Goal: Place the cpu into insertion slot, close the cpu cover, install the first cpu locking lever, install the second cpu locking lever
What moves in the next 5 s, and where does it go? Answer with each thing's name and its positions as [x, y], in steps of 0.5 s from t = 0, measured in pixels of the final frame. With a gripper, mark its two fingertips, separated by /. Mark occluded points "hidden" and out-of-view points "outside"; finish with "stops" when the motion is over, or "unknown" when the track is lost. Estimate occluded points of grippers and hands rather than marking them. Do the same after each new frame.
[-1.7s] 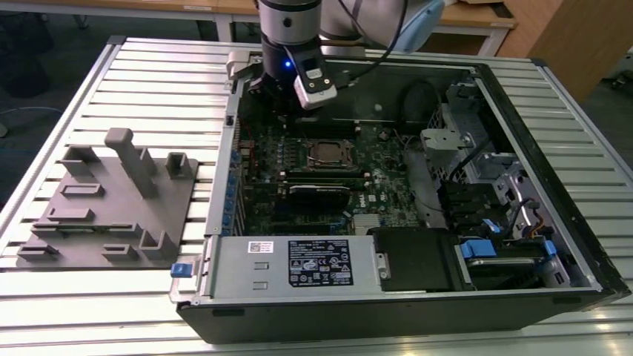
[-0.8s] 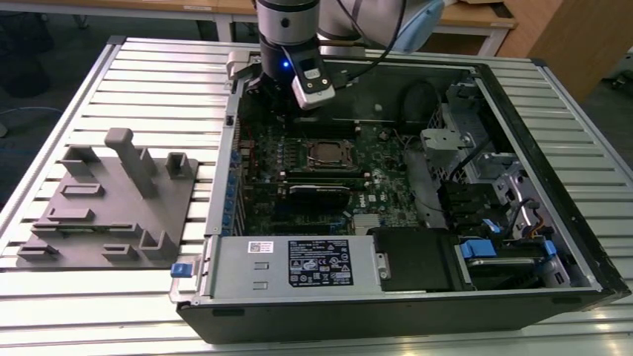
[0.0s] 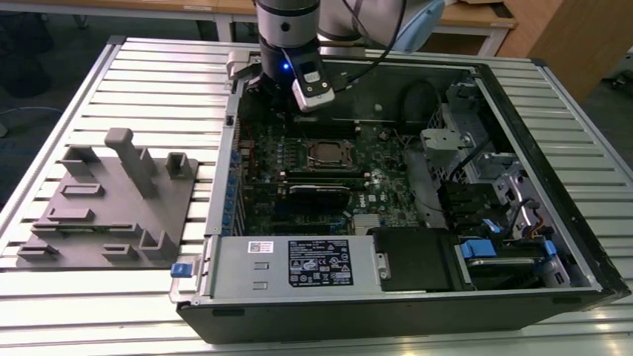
gripper: [291, 132]/[291, 132] [291, 130]/[291, 130] [291, 130]/[290, 130] [290, 128]/[290, 128] [289, 126]/[289, 126] [288, 124]/[288, 124] [288, 122]/[288, 122] [289, 120]/[289, 120] [292, 120]/[292, 120] [298, 120]/[298, 120] [306, 120]/[306, 120]

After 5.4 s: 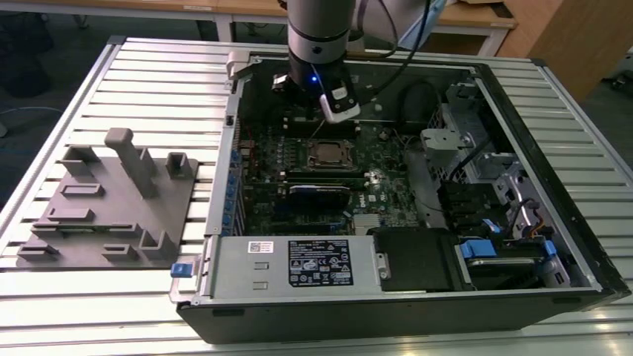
gripper: [310, 121]/[310, 121] [313, 122]/[313, 122] [313, 123]/[312, 123] [314, 125]/[314, 125] [317, 127]/[317, 127] [319, 128]/[319, 128] [320, 129]/[319, 129] [320, 132]/[319, 132] [323, 133]/[323, 133] [327, 135]/[327, 135] [328, 136]/[328, 135]

